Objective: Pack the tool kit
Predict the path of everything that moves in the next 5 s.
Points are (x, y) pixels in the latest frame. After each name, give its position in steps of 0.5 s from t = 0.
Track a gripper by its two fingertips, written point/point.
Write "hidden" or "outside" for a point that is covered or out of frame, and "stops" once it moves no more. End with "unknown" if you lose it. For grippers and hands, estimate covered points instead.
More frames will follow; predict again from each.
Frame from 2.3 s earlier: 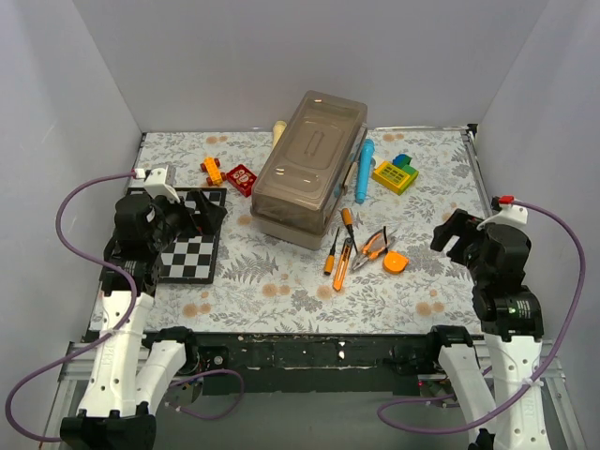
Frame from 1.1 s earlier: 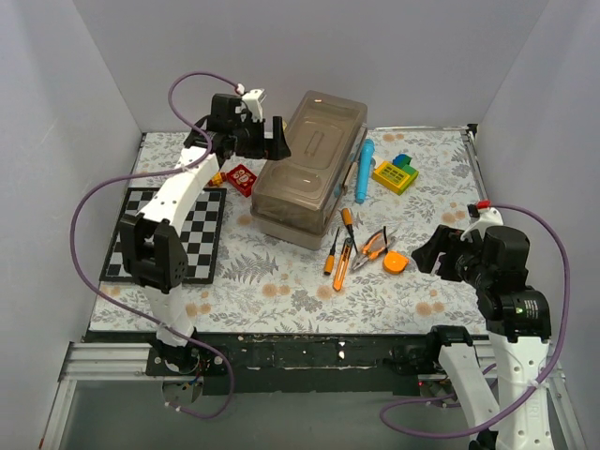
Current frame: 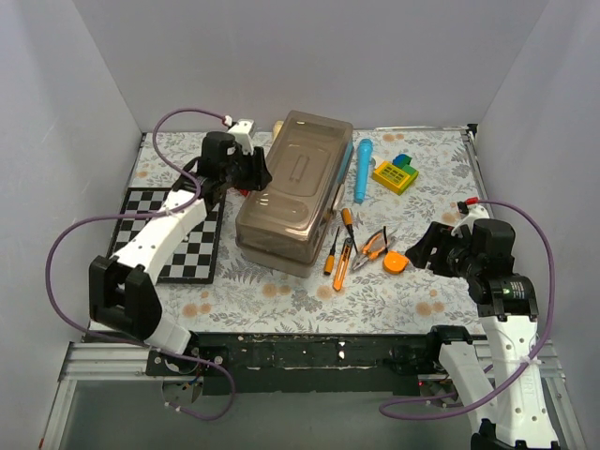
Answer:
translucent brown toolbox: (293, 193) (279, 218) (278, 218) (277, 218) (271, 217) (256, 212) (240, 206) (238, 207) (240, 207) stops
robot's left gripper: (256, 177)/(269, 179) (231, 207)/(259, 210) (236, 189)/(268, 193) (242, 189)/(258, 191) (232, 189)/(244, 188) (217, 186)/(228, 185) (181, 197)/(196, 194) (141, 222)/(172, 212) (155, 167)/(189, 158) (217, 179)/(237, 176) (225, 181)/(242, 181)
robot's right gripper: (407, 251)/(428, 256) (406, 250)/(427, 255) (399, 251)/(416, 255) (397, 255)/(411, 258) (385, 256)/(398, 258) (338, 257)/(352, 258) (294, 249)/(309, 248) (293, 247)/(309, 246) (304, 233)/(323, 232) (303, 229)/(322, 228) (303, 226)/(323, 227)

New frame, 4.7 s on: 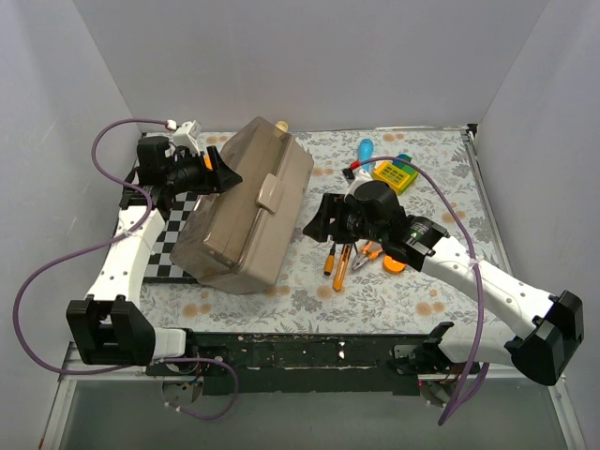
robot's right gripper: (304, 230)/(324, 229) (297, 219)/(315, 223) (278, 206)/(289, 214) (268, 187)/(273, 197) (264, 183)/(266, 195) (266, 183)/(266, 194) (268, 184)/(268, 194) (271, 184)/(270, 193) (274, 183)/(273, 191) (280, 190)/(281, 200) (271, 189)/(273, 198)

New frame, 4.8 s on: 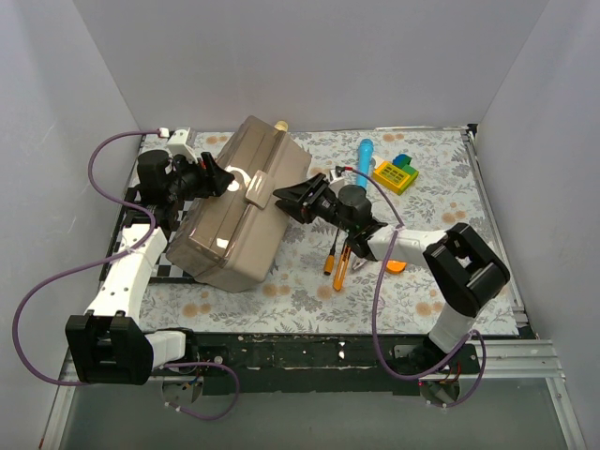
robot's right gripper: (275, 191)/(277, 201) (266, 186)/(268, 195) (265, 184)/(266, 193) (266, 184)/(267, 192) (267, 184)/(267, 192) (268, 184)/(268, 191) (268, 185)/(268, 191) (268, 184)/(268, 190) (270, 185)/(270, 191) (278, 175)/(277, 180) (286, 184)/(285, 192)

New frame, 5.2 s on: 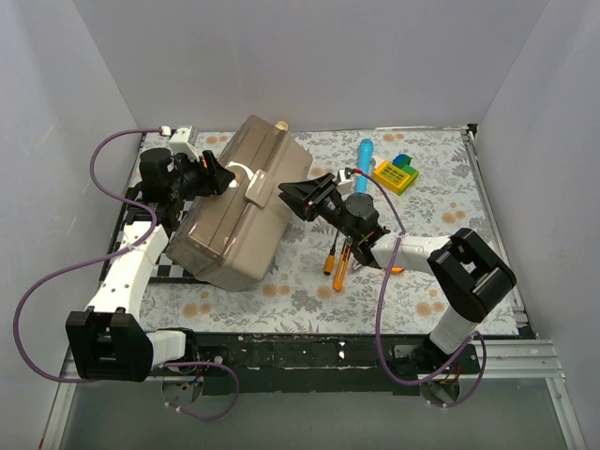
robot's right gripper: (281, 184)/(281, 193) (270, 187)/(271, 198) (265, 182)/(266, 194) (264, 180)/(263, 190) (264, 180)/(264, 189) (264, 180)/(264, 189) (264, 180)/(264, 188) (265, 180)/(265, 188) (266, 179)/(266, 187) (268, 177)/(268, 184) (286, 181)/(285, 189)

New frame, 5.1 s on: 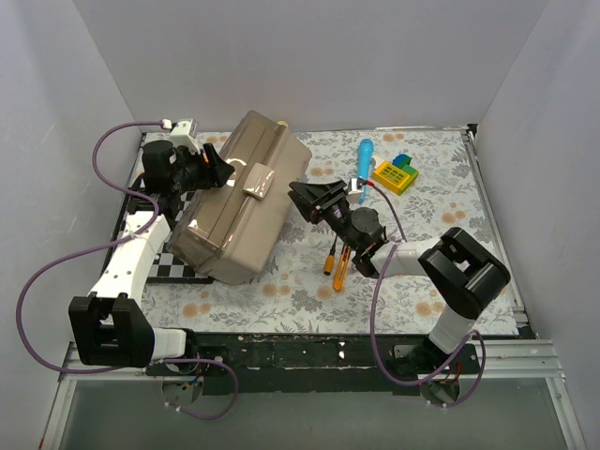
translucent brown toolbox: (239, 200) (240, 202) (247, 206) (254, 209) (259, 214) (259, 221) (262, 230) (275, 237) stops
robot's left gripper: (218, 172)/(233, 172) (219, 175)/(234, 175) (230, 175)/(244, 177) (239, 180)/(253, 183) (244, 185)/(257, 188) (251, 191)/(263, 195) (252, 205)/(267, 211) (243, 196)/(269, 206) (238, 201)/(266, 209) stops
robot's right gripper: (292, 182)/(290, 190) (318, 182)/(324, 193) (326, 213)/(342, 220) (320, 224)/(336, 230) (321, 225)/(336, 231) (311, 220)/(326, 225) (319, 222)/(335, 227) (354, 215)/(373, 220) (332, 237)/(350, 240) (334, 255)/(352, 261) (340, 270)/(358, 278)

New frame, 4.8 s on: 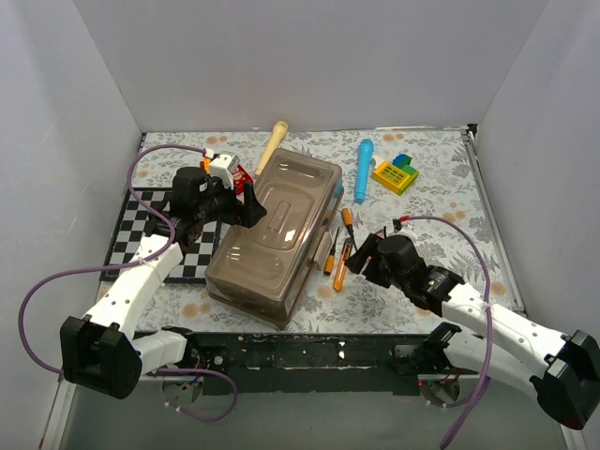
robot's right gripper: (346, 261)/(364, 270) (324, 266)/(339, 275) (319, 269)/(331, 280) (321, 267)/(331, 278) (326, 257)/(334, 267) (324, 252)/(331, 262) (320, 251)/(325, 260) (320, 248)/(325, 257) (323, 243)/(327, 252) (328, 250)/(334, 260) (324, 245)/(328, 255)

